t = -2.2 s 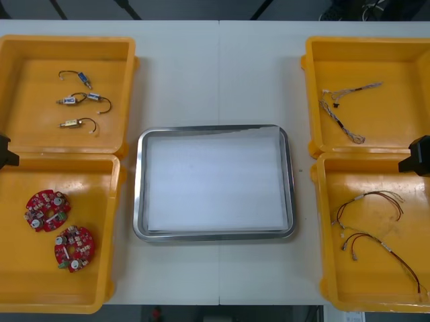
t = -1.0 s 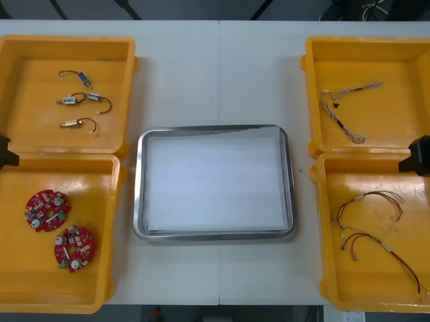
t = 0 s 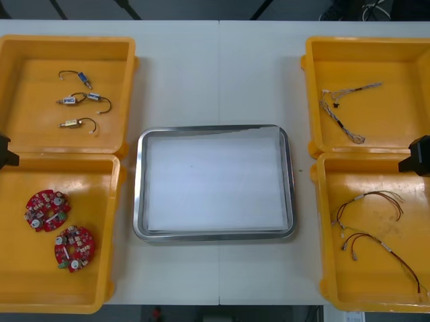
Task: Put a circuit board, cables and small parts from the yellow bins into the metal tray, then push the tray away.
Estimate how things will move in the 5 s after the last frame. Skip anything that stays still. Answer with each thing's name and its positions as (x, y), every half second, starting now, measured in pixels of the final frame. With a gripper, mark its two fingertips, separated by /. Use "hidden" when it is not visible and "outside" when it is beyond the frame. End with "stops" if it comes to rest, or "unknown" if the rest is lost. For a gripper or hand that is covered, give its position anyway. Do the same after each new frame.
left gripper: outside outside outside outside outside outside outside (20, 199)/(2, 201) (38, 214)/(14, 215) (44, 217)/(21, 220) (45, 218)/(23, 224)
right gripper: (411, 168)/(429, 157) (411, 168)/(429, 157) (411, 168)/(429, 157) (411, 168)/(429, 157) (411, 168)/(429, 157) (413, 176)/(429, 165) (412, 202)/(429, 191) (405, 223)/(424, 211) (390, 242)/(408, 230) (388, 253)/(406, 241) (387, 258)/(400, 247)

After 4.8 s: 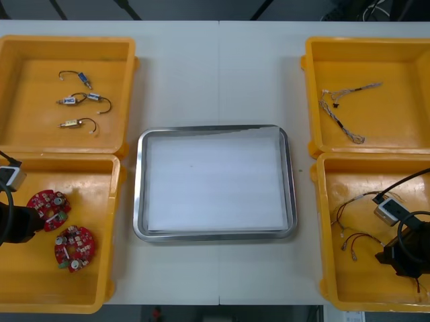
round red circuit board: (48, 211) (48, 211) (48, 210) (49, 209) (49, 208) (51, 208) (44, 204) (32, 187) (59, 170) (85, 154) (122, 158)
red, black and yellow cable: (382, 253) (382, 253) (385, 250) (391, 237) (401, 207) (403, 182) (378, 170) (370, 168) stops
left gripper: (44, 219)/(23, 224) (45, 218)/(24, 224) (47, 217)/(34, 226) (45, 214)/(35, 222) (44, 213)/(34, 220) (46, 212)/(35, 219) (37, 209)/(26, 215) (24, 189)/(12, 195) (51, 172)/(39, 177) (78, 155)/(66, 159) (117, 160)/(105, 165)
right gripper: (384, 259)/(401, 246) (390, 256)/(399, 249) (397, 253)/(400, 250) (404, 240)/(408, 237) (415, 211)/(419, 208) (417, 184)/(420, 182) (389, 170)/(392, 167) (379, 167)/(382, 164) stops

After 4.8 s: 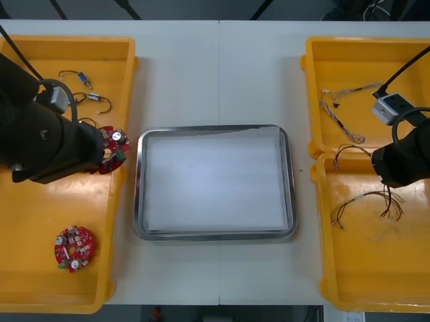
round red circuit board: (105, 150) (147, 170) (165, 190) (167, 195) (169, 200) (172, 203) stops
red, black and yellow cable: (371, 168) (371, 168) (372, 169) (372, 169) (372, 169) (372, 169) (372, 169) (365, 171) (333, 180) (300, 189) (270, 198)
left gripper: (99, 152)/(87, 157) (143, 172)/(132, 177) (161, 193)/(150, 198) (164, 198)/(153, 204) (167, 203)/(154, 209) (171, 205)/(152, 213) (158, 180)/(136, 192) (136, 150)/(112, 166) (99, 129)/(75, 147) (62, 107)/(37, 127) (31, 88)/(7, 108)
right gripper: (379, 167)/(382, 164) (379, 167)/(382, 164) (379, 167)/(382, 164) (379, 167)/(382, 164) (379, 167)/(382, 164) (379, 167)/(382, 164) (379, 167)/(382, 164) (372, 169)/(376, 166) (339, 178)/(342, 174) (306, 186)/(308, 183) (275, 195)/(277, 191)

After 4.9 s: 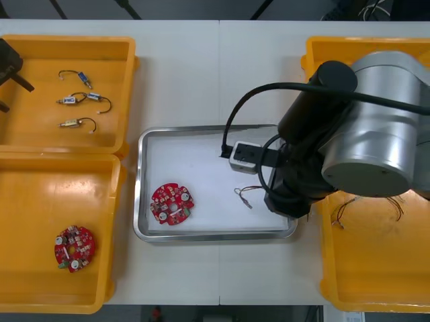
red, black and yellow cable: (274, 197) (254, 203) (238, 208) (237, 204) (236, 200) stops
small silver solenoid with wire: (71, 100) (71, 100) (71, 100) (71, 100) (71, 100) (71, 100) (71, 100) (71, 100) (71, 101) (65, 101) (52, 97)
left gripper: (32, 90)/(7, 111) (27, 78)/(6, 100) (26, 71)/(9, 92) (43, 79)/(27, 99) (59, 88)/(45, 106) (71, 94)/(58, 110) (76, 95)/(63, 112) (77, 96)/(66, 112) (75, 98)/(68, 109) (69, 98)/(64, 106) (58, 96)/(51, 103)
right gripper: (279, 193)/(282, 189) (258, 201)/(260, 197) (242, 205)/(244, 200) (248, 196)/(253, 186) (254, 188)/(262, 172) (273, 165)/(284, 145) (310, 130)/(321, 108) (336, 111)/(344, 87) (347, 94)/(352, 71) (353, 83)/(355, 62) (358, 84)/(356, 63)

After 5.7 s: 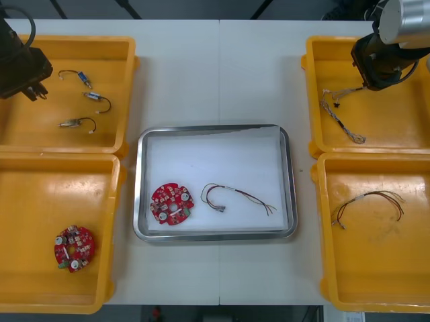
small silver solenoid with wire: (34, 91) (70, 82) (101, 94) (124, 112) (146, 130) (168, 148) (173, 155) stops
grey twisted cable: (350, 92) (350, 92) (350, 92) (352, 93) (354, 94) (356, 95) (362, 95) (374, 92) (391, 87) (365, 78) (331, 88)
left gripper: (44, 93)/(34, 100) (78, 83)/(68, 92) (110, 94)/(100, 104) (131, 111)/(122, 120) (151, 128)/(143, 136) (170, 145)/(164, 151) (175, 151)/(168, 158) (180, 148)/(163, 163) (143, 119)/(122, 139) (103, 98)/(81, 117) (76, 84)/(52, 99)
right gripper: (365, 84)/(357, 64) (361, 93)/(354, 75) (360, 95)/(356, 82) (360, 95)/(357, 86) (361, 95)/(358, 88) (361, 96)/(359, 91) (366, 96)/(363, 92) (379, 93)/(375, 89) (396, 86)/(391, 83) (367, 76)/(367, 73) (328, 85)/(330, 80)

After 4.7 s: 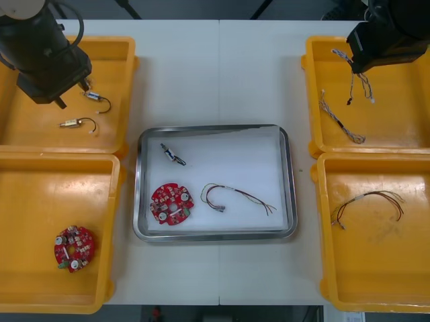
grey twisted cable: (355, 75) (313, 100) (270, 131) (248, 146) (239, 153) (236, 157) stops
left gripper: (87, 90)/(64, 108) (69, 80)/(45, 94) (56, 67)/(33, 80) (49, 56)/(26, 65) (67, 60)/(46, 70) (81, 67)/(62, 79) (87, 72)/(71, 84) (88, 73)/(75, 84) (87, 75)/(78, 83) (83, 79)/(77, 84) (80, 82)/(74, 87)
right gripper: (355, 72)/(357, 68) (311, 96)/(313, 92) (275, 131)/(276, 127) (253, 147)/(254, 143) (244, 155)/(244, 151) (242, 164)/(244, 151) (252, 157)/(257, 138) (282, 139)/(290, 118) (320, 122)/(331, 100) (353, 118)/(363, 96) (372, 120)/(382, 98)

